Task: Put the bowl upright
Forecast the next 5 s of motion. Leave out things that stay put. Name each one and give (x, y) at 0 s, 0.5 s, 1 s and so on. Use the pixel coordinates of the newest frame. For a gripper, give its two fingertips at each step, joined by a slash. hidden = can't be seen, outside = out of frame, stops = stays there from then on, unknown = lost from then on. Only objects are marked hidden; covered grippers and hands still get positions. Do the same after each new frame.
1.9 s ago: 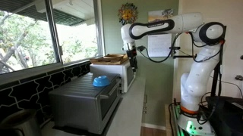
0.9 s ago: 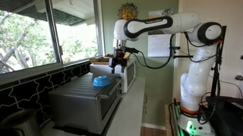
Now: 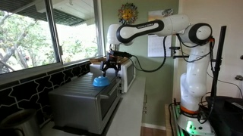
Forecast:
blue bowl: (101, 81) (101, 80) (105, 78) (109, 76) (111, 76) stops
gripper: (116, 76)/(105, 77) (115, 75)/(105, 76) (118, 73)/(108, 74) (122, 72)/(112, 74) (124, 71)/(114, 73) (124, 70)/(114, 72) (126, 70)/(116, 70) (126, 73)/(117, 70) (127, 75)/(117, 72) (122, 74)/(113, 69) (119, 77)/(112, 70)

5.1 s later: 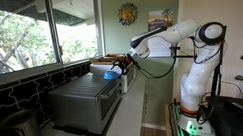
blue bowl: (111, 75) (111, 75) (111, 75) (111, 75) (111, 75) (111, 75) (111, 75) (111, 73) (109, 68) (105, 65) (104, 65)
gripper: (119, 77)/(112, 70) (118, 79)/(112, 70) (117, 80)/(112, 71) (118, 80)/(113, 71) (119, 79)/(114, 70) (118, 80)/(113, 72) (117, 78)/(114, 72) (114, 73)/(112, 68) (109, 65)/(108, 64) (105, 62)/(104, 61) (102, 63)/(101, 62)

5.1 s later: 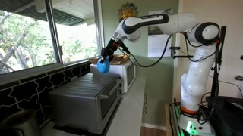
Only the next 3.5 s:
blue bowl: (103, 65) (105, 70) (105, 73) (103, 71) (104, 74) stops
gripper: (102, 64)/(102, 63) (104, 70)/(103, 70) (105, 75)/(104, 75) (103, 73)/(103, 75) (102, 67)/(102, 75) (104, 60)/(103, 67) (107, 55)/(104, 57) (109, 55)/(106, 53)

